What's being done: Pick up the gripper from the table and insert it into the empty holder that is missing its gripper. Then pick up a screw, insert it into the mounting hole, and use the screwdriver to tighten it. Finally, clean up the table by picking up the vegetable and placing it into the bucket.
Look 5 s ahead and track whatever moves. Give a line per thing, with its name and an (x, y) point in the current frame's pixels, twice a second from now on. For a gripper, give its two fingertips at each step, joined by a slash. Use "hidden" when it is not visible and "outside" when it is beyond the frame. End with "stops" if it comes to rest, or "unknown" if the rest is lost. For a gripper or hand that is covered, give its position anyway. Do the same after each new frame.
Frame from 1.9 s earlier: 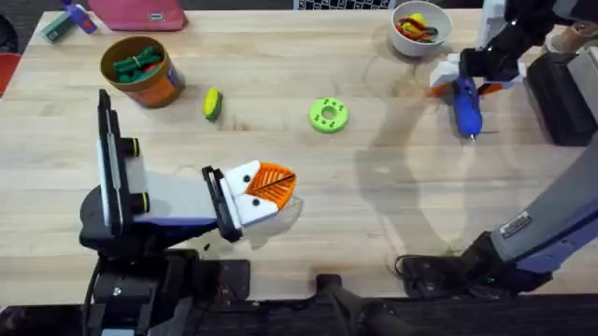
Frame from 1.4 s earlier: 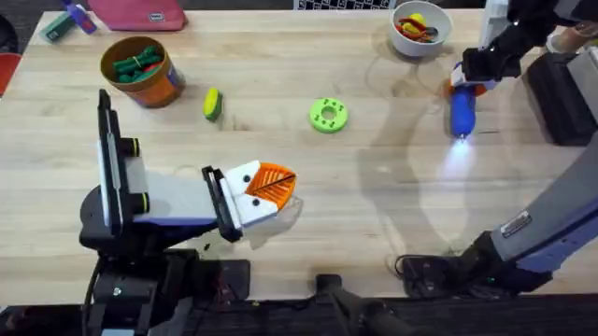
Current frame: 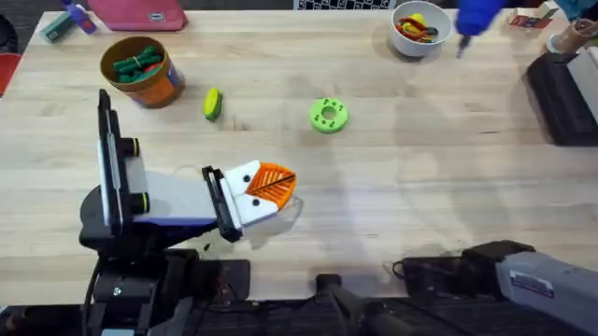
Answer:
blue electric screwdriver: (478, 6) (387, 25) (295, 44) (233, 62) (192, 80) (181, 84) (167, 92) (165, 76) (168, 69) (222, 45) (240, 39)
robot's right gripper: outside outside outside (172, 56)/(172, 56) (165, 90)/(165, 90) (166, 98)/(166, 98) (148, 107)/(148, 107) (141, 83)/(141, 83) (149, 75)/(149, 75) (190, 25)/(190, 25) (206, 8)/(206, 8)

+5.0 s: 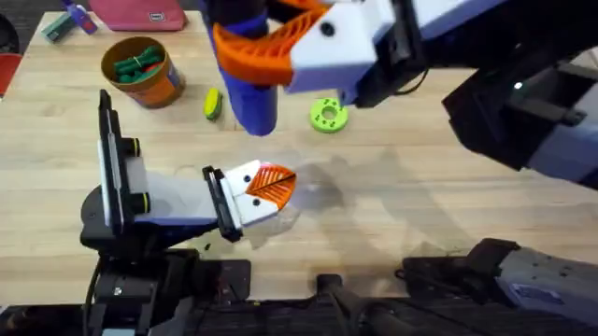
blue electric screwdriver: (240, 39) (238, 39) (236, 38) (234, 37) (224, 56) (215, 76) (208, 87) (202, 97) (201, 100) stops
robot's right gripper: (206, 8)/(206, 8) (220, 8)/(220, 8) (207, 28)/(207, 28) (209, 21)/(209, 21) (196, 49)/(196, 49) (193, 86)/(193, 86) (186, 105)/(186, 105) (182, 109)/(182, 109) stops

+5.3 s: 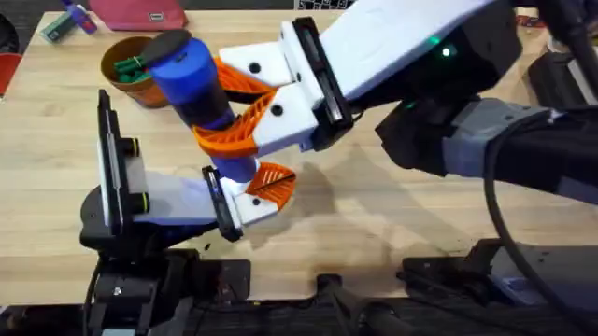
blue electric screwdriver: (201, 105) (231, 69) (320, 51) (376, 63) (393, 82) (410, 101) stops
robot's left gripper: (297, 178)/(297, 178) (297, 178)/(297, 178) (297, 178)/(297, 178) (297, 177)/(297, 177) (297, 177)/(297, 177) (297, 177)/(297, 177) (285, 153)/(309, 203) (273, 139)/(303, 181) (208, 110)/(259, 129) (176, 75)/(232, 81) (194, 79)/(236, 77)
robot's right gripper: (184, 112)/(184, 112) (180, 63)/(180, 63) (309, 9)/(309, 9) (387, 64)/(387, 64) (403, 99)/(403, 99) (391, 119)/(396, 82) (387, 74)/(418, 31) (407, 31)/(469, 0) (454, 20)/(525, 8) (448, 55)/(513, 50) (447, 64)/(510, 58)

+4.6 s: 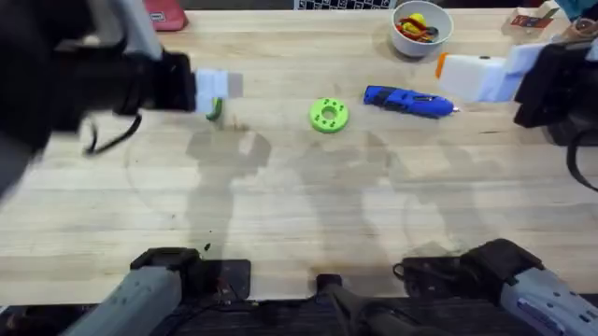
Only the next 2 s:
yellow and green toy corn: (213, 105) (215, 105) (217, 106) (198, 95) (150, 65)
robot's left gripper: (178, 78)/(230, 80) (199, 84)/(239, 82) (223, 103)/(228, 103) (214, 77)/(214, 77) (135, 29)/(135, 29)

